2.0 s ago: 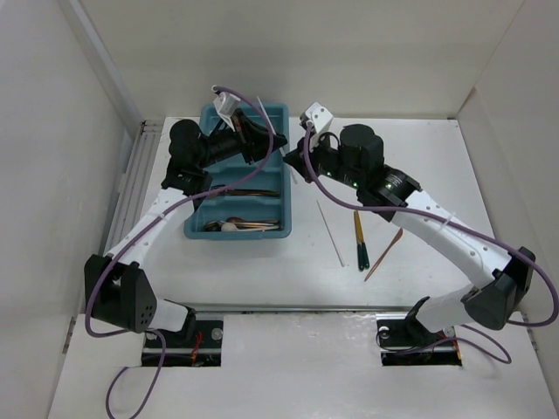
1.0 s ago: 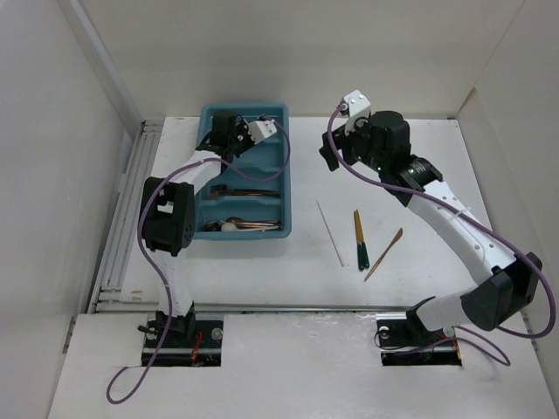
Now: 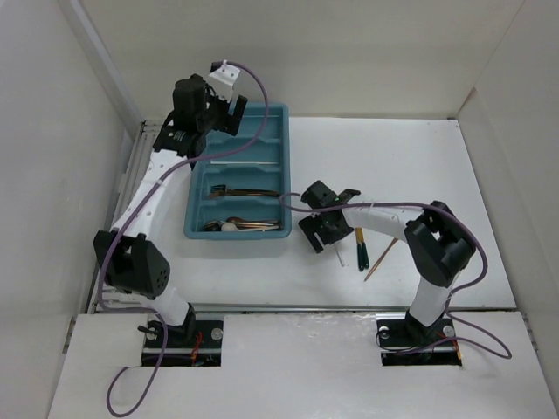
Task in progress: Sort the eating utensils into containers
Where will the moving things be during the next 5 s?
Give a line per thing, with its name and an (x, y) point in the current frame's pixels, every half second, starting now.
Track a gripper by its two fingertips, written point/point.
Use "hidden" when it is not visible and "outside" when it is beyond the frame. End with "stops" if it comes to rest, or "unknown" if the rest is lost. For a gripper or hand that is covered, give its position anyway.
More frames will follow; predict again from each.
white chopstick: (330, 233) (330, 223) (324, 198) (302, 140) hidden hidden (354, 121) (359, 118) stops
robot's left gripper: (211, 101)/(239, 115) (206, 119)/(235, 130) (245, 141)/(266, 157) (289, 135)/(296, 153) (299, 135)/(304, 149) (296, 138)/(301, 145) (268, 140)/(282, 146) (254, 141)/(270, 147) (248, 143)/(265, 148) (243, 154)/(262, 158) (239, 150)/(259, 155)
robot's right gripper: (319, 250)/(339, 238) (325, 243)/(325, 243) (332, 198)/(332, 198) (306, 156)/(306, 156) (303, 156)/(303, 156) (301, 156)/(301, 156) (312, 154)/(338, 143) (345, 125)/(373, 121) (370, 179)/(385, 179) (382, 251)/(401, 258) (387, 250)/(387, 250)

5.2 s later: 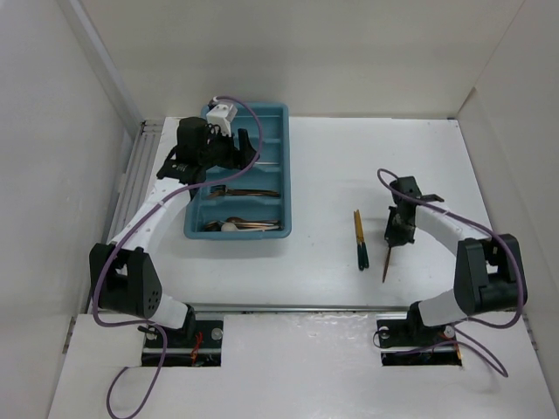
copper knife: (389, 253) hidden hidden (312, 216) stops
gold knife with dark green handle: (362, 239) (362, 239) (362, 239) (362, 239) (362, 239) (362, 239) (362, 239) (362, 239) (364, 239) (363, 230) (334, 150)
robot's left gripper: (239, 150)/(259, 155) (263, 161)/(280, 176) (283, 168)/(294, 188) (278, 166)/(292, 186) (271, 170)/(287, 189) (269, 172)/(286, 190) (268, 172)/(285, 190) (267, 175)/(284, 193) (266, 174)/(284, 193) (261, 172)/(280, 190) (196, 164)/(225, 166)
robot's right gripper: (391, 245)/(391, 245) (377, 183)/(377, 183) (318, 152)/(318, 152) (324, 177)/(346, 174) (316, 206)/(341, 199) (334, 210)/(360, 207) (356, 226)/(371, 226) (366, 244)/(371, 244) (364, 252)/(369, 252) (365, 249)/(365, 249) (359, 166)/(361, 166)

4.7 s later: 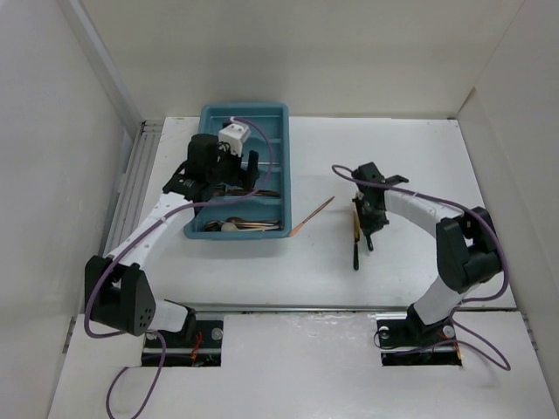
gold knife with dark green handle: (362, 223) (307, 79) (252, 121) (260, 109) hidden (243, 135) stops
gold knife with dark green handle: (356, 241) (356, 241) (356, 241) (356, 241) (356, 241) (356, 241) (356, 241) (356, 241) (362, 242) (332, 192) (269, 103)
robot's left gripper: (233, 163)/(259, 174) (177, 171)/(207, 169) (180, 196)/(209, 195) (180, 196)/(209, 195) (179, 196)/(209, 195) (245, 160)/(267, 174) (348, 229)/(362, 251) (349, 247)/(368, 266) (360, 254)/(362, 256) (354, 193)/(357, 195) (250, 94)/(252, 97)
robot's right gripper: (367, 233)/(368, 233) (317, 101)/(318, 101) (264, 127)/(264, 126) (264, 116)/(271, 112) (256, 119)/(277, 102) (352, 126)/(386, 123) (420, 197)/(453, 215) (451, 219)/(487, 240) (461, 220)/(499, 241) (450, 199)/(488, 216) (399, 147)/(435, 154)

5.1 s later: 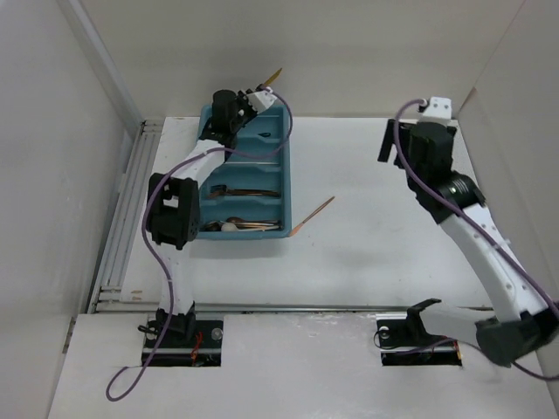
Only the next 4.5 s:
copper knife: (312, 216) (312, 216) (312, 216) (312, 216) (312, 215) (315, 210) (313, 179) (281, 129) hidden (242, 134)
gold knife with dark green handle: (259, 89) (243, 131) stops
robot's left gripper: (247, 99)/(249, 101) (242, 115)/(252, 131) (258, 96)/(275, 119) (324, 195)/(337, 216) (316, 199)/(329, 215) (322, 207)/(323, 209) (347, 174)/(349, 176) (277, 81)/(279, 83) (256, 119)/(259, 122) (216, 88)/(241, 101)
robot's right gripper: (390, 141)/(425, 146) (365, 121)/(400, 121) (371, 134)/(408, 132) (399, 181)/(437, 178) (402, 190)/(440, 186) (403, 190)/(442, 185) (408, 188)/(447, 184) (371, 153)/(407, 146) (334, 125)/(366, 113) (354, 127)/(389, 118)

